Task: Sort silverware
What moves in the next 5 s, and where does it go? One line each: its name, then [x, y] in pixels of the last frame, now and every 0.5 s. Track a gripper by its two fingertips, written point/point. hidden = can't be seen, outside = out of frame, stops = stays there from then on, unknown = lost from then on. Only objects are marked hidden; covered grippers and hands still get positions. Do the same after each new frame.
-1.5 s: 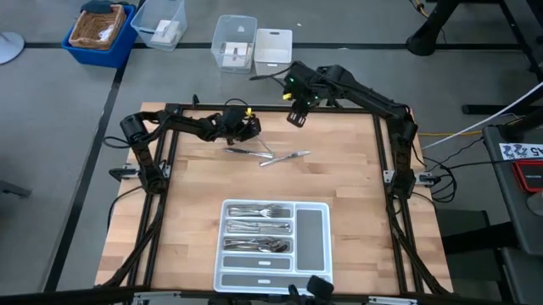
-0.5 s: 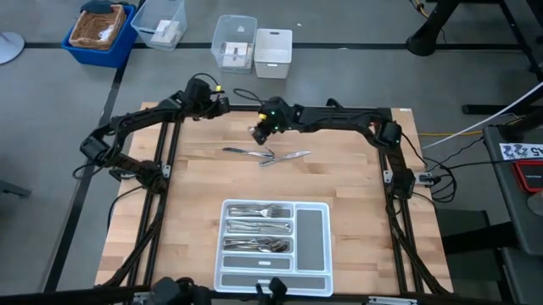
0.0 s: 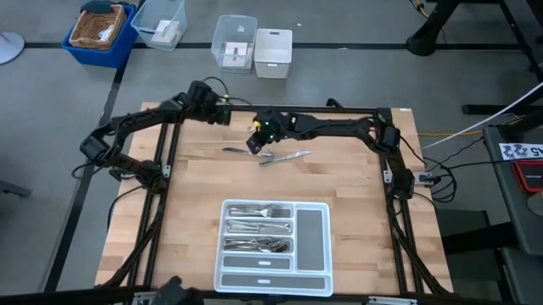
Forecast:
silver table knife: [249, 152] [249, 152] [249, 152] [249, 152] [249, 152] [249, 152] [247, 154] [245, 155] [243, 156] [246, 160] [249, 165]
robot's left gripper: [229, 118]/[230, 118] [241, 138]/[241, 140] [254, 152]/[254, 158] [254, 154]/[253, 159] [255, 149]/[255, 154] [251, 156]/[251, 159] [250, 155]/[250, 157] [250, 153]/[251, 154] [250, 155]/[250, 156] [252, 158]/[252, 160] [255, 162]/[256, 162]
robot's right gripper: [251, 138]/[253, 136] [260, 145]/[262, 143] [275, 137]/[278, 134] [282, 133]/[284, 131] [284, 132]/[287, 130] [286, 133]/[288, 130] [285, 133]/[288, 130] [285, 133]/[288, 130] [287, 134]/[289, 131] [300, 138]/[302, 134] [312, 126]/[314, 122]

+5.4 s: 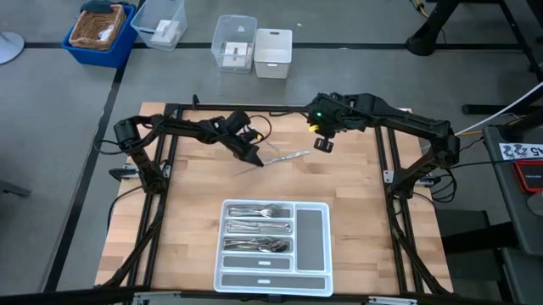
silver table knife: [255, 167] [259, 186] [264, 205] [266, 222] [266, 225] [266, 226] [264, 226] [263, 228] stops
robot's left gripper: [262, 166]/[263, 166] [272, 187]/[272, 187] [270, 210]/[269, 211] [269, 225]/[267, 226] [269, 226]/[267, 228] [273, 224]/[271, 226] [266, 226]/[265, 227] [264, 234]/[263, 234] [264, 236]/[262, 236] stops
robot's right gripper: [319, 127]/[321, 123] [320, 127]/[322, 123] [321, 147]/[323, 143] [318, 173]/[320, 170] [311, 200]/[313, 196] [273, 225]/[276, 225] [266, 238]/[269, 238] [268, 243]/[271, 244] [263, 244]/[266, 245] [261, 241]/[264, 242] [258, 243]/[261, 243]

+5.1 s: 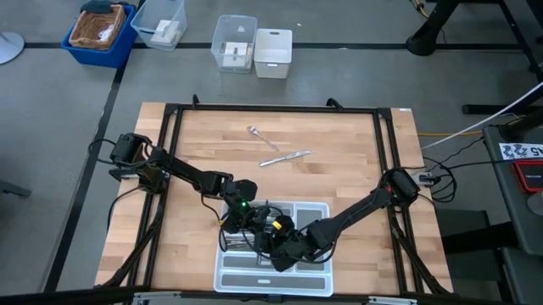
silver table knife: [262, 232] [262, 232] [263, 231] [264, 222] [264, 211] [261, 201] [259, 193] [258, 187] stops
robot's left gripper: [263, 238]/[262, 238] [264, 237]/[263, 237] [264, 231]/[262, 232] [256, 216]/[254, 218] [233, 195]/[231, 197] [248, 186]/[248, 188] [252, 194]/[252, 195] [255, 187]/[255, 188] stops
robot's right gripper: [258, 243]/[261, 243] [259, 243]/[260, 243] [259, 241]/[260, 241] [259, 233]/[259, 233] [261, 227]/[261, 227] [260, 214]/[261, 213] [258, 205]/[258, 205] [257, 197]/[258, 196] stops

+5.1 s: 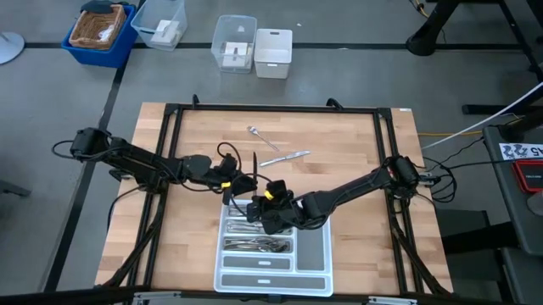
silver table knife: [255, 186] [255, 186] [253, 191] [245, 203] [245, 217] [254, 225] stops
robot's left gripper: [258, 184]/[258, 188] [258, 186]/[258, 187] [257, 190]/[257, 190] [249, 206]/[249, 206] [245, 221]/[244, 222] [253, 222]/[252, 225] [270, 208]/[269, 214] [285, 158]/[286, 163] [288, 153]/[289, 157] [282, 154]/[283, 158] [280, 157]/[281, 161]
robot's right gripper: [254, 196]/[254, 195] [253, 195]/[254, 195] [249, 204]/[253, 203] [273, 210]/[277, 208] [288, 204]/[291, 201] [290, 204]/[294, 201] [298, 197]/[302, 194] [312, 164]/[316, 161] [316, 145]/[319, 142] [317, 141]/[320, 138] [313, 140]/[316, 137]

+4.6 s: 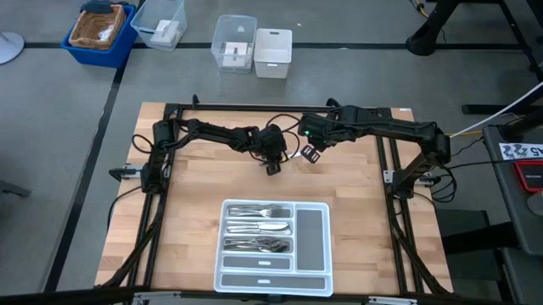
silver table knife: [285, 158] [282, 159] [280, 160] [272, 163] [271, 163] [271, 164] [271, 165] stops
robot's left gripper: [282, 154]/[282, 158] [279, 158]/[279, 162] [271, 163]/[271, 164] [259, 165]/[259, 168] [269, 160]/[269, 165] [269, 163]/[269, 167] [266, 166]/[266, 167] [267, 164]/[267, 165] [269, 164]/[269, 164] [268, 164]/[268, 168] [261, 168]/[261, 169]

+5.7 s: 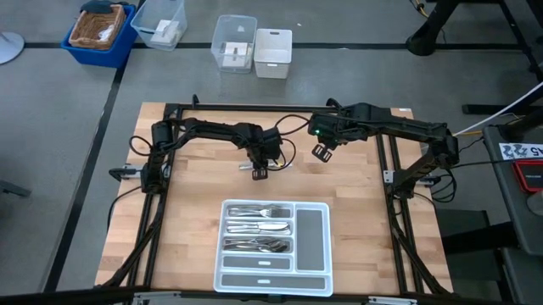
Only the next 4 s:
robot's right gripper: [326, 138]/[329, 134] [327, 138]/[330, 134] [327, 138]/[330, 134] [329, 137]/[332, 133] [336, 124]/[339, 120] [307, 151]/[309, 148] [305, 159]/[306, 156] stops

